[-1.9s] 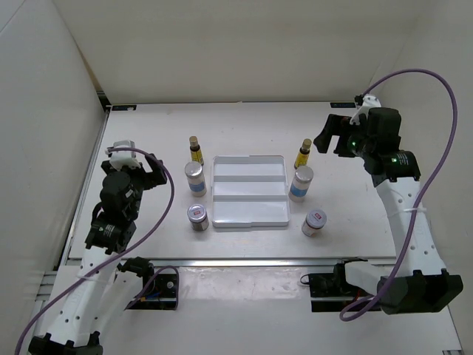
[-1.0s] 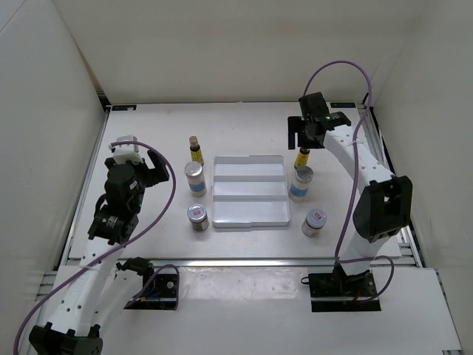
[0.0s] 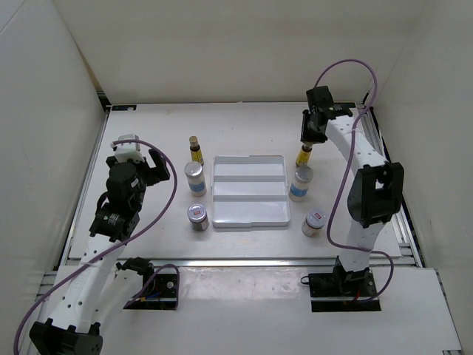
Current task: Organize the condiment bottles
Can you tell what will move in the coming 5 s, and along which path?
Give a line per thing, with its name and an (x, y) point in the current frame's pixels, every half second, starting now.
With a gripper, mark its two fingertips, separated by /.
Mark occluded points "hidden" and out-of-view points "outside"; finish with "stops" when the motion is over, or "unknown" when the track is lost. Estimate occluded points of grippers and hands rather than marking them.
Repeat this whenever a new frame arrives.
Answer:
yellow-label sauce bottle: (305, 152) (281, 147) (274, 159) (272, 163) (274, 162) (279, 157) stops
robot's left gripper: (136, 163)/(163, 159) (136, 163)/(163, 159) (137, 163)/(164, 159) (141, 163)/(167, 160) (141, 163)/(167, 160) (141, 163)/(167, 160) (142, 163)/(168, 159) (171, 124)/(194, 123) (185, 145)/(205, 144) (188, 138)/(204, 137) (190, 139)/(202, 138)
robot's right gripper: (305, 141)/(312, 141) (281, 133)/(289, 132) (271, 147)/(278, 146) (270, 145)/(278, 144) (272, 144)/(279, 143) (278, 142)/(285, 141) (268, 148)/(287, 146) (286, 126)/(314, 125) (303, 139)/(333, 137) (310, 143)/(341, 141) (311, 143)/(342, 141)

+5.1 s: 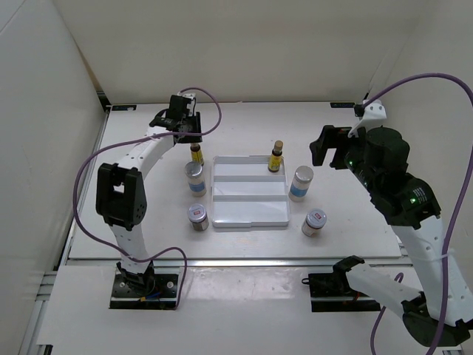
yellow-label sauce bottle: (197, 152) (201, 137) (223, 141) (224, 159) stops
tall blue-label shaker: (301, 183) (301, 183) (301, 183) (301, 183) (301, 183) (301, 183) (300, 178) (286, 175) (281, 181) (280, 178) (280, 175)
robot's left gripper: (191, 140)/(201, 139) (191, 129)/(199, 129) (219, 127)/(227, 128) (220, 148)/(228, 149) (215, 142)/(238, 146) (153, 130)/(182, 130) (153, 155)/(179, 155) (155, 155)/(181, 155) (158, 156)/(184, 157) (164, 156)/(189, 158) (165, 157)/(190, 158)
robot's right gripper: (312, 143)/(343, 142) (316, 148)/(347, 146) (315, 154)/(346, 152) (317, 159)/(348, 157) (305, 178)/(333, 178) (295, 179)/(321, 179) (296, 172)/(314, 172) (285, 163)/(302, 161) (275, 175)/(292, 172) (274, 171)/(291, 169) (273, 168)/(290, 166)

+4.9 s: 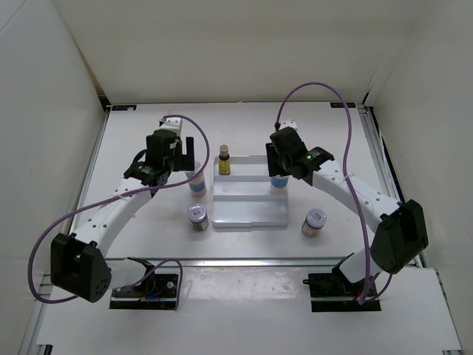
tall blue-label shaker: (195, 179) (195, 179) (195, 179) (195, 179) (194, 162) (212, 166) (228, 178) stops
robot's left gripper: (164, 157)/(190, 158) (171, 159)/(196, 161) (179, 160)/(202, 163) (189, 171)/(205, 174) (186, 155)/(204, 158) (214, 159)/(231, 163) (220, 171)/(236, 175) (216, 165)/(239, 171) (182, 150)/(211, 153) (151, 176)/(180, 177) (151, 176)/(180, 177)
robot's right gripper: (274, 168)/(291, 165) (270, 174)/(291, 171) (274, 161)/(301, 160) (281, 164)/(309, 164) (287, 174)/(316, 174) (289, 179)/(317, 179) (291, 179)/(320, 180) (298, 192)/(326, 193) (299, 212)/(326, 215) (300, 225)/(318, 230) (303, 218)/(322, 224)

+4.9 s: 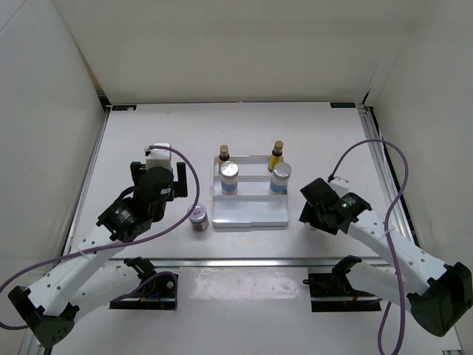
short silver-lid spice jar: (313, 218) hidden hidden (278, 212) hidden hidden (279, 208) (277, 208) (277, 209) hidden (276, 212)
robot's right gripper: (306, 219)/(324, 226) (286, 214)/(304, 218) (273, 213)/(291, 215) (269, 209)/(287, 210) (266, 212)/(284, 213) (268, 213)/(286, 215) (273, 209)/(289, 215) (266, 212)/(283, 216) (273, 208)/(273, 208) (250, 198)/(275, 206) (292, 182)/(318, 193)

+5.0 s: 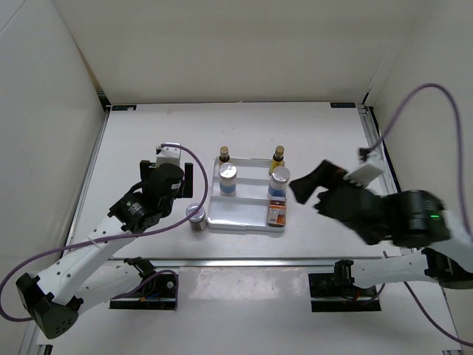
robot's left gripper: (157, 177)/(185, 179) (157, 177)/(185, 179) (157, 177)/(185, 179) (158, 177)/(186, 179) (159, 177)/(187, 180) (163, 177)/(191, 181) stops
robot's right gripper: (292, 182)/(318, 192) (293, 194)/(323, 180) (268, 164)/(298, 134) (272, 123)/(304, 111) (341, 137)/(374, 146) (333, 195)/(360, 206) (295, 198)/(317, 206) (271, 199)/(293, 200) (266, 201)/(287, 201) stops

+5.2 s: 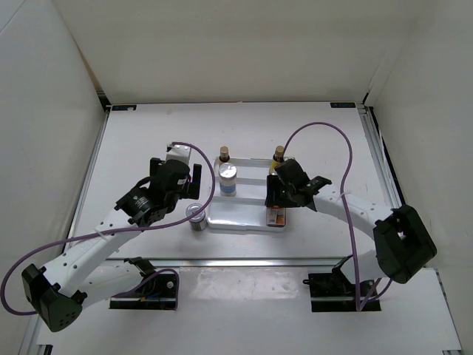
short silver-lid spice jar: (197, 217) (197, 217) (197, 217) (197, 217) (197, 217) (197, 217) (197, 217) (200, 213) (214, 205) (224, 211) (224, 211)
robot's left gripper: (166, 178)/(193, 182) (166, 178)/(193, 182) (166, 178)/(193, 182) (166, 177)/(193, 182) (175, 184)/(201, 186) (183, 204)/(207, 204) (182, 215)/(205, 214) (183, 207)/(202, 206) (205, 197)/(224, 199) (214, 203)/(232, 206) (217, 195)/(241, 200)
robot's right gripper: (267, 203)/(283, 203) (271, 199)/(288, 199) (269, 211)/(287, 211) (267, 206)/(292, 208) (290, 192)/(320, 192) (303, 201)/(333, 198) (307, 205)/(337, 202) (311, 207)/(340, 203) (312, 208)/(341, 204) (312, 207)/(342, 204) (308, 207)/(339, 204)

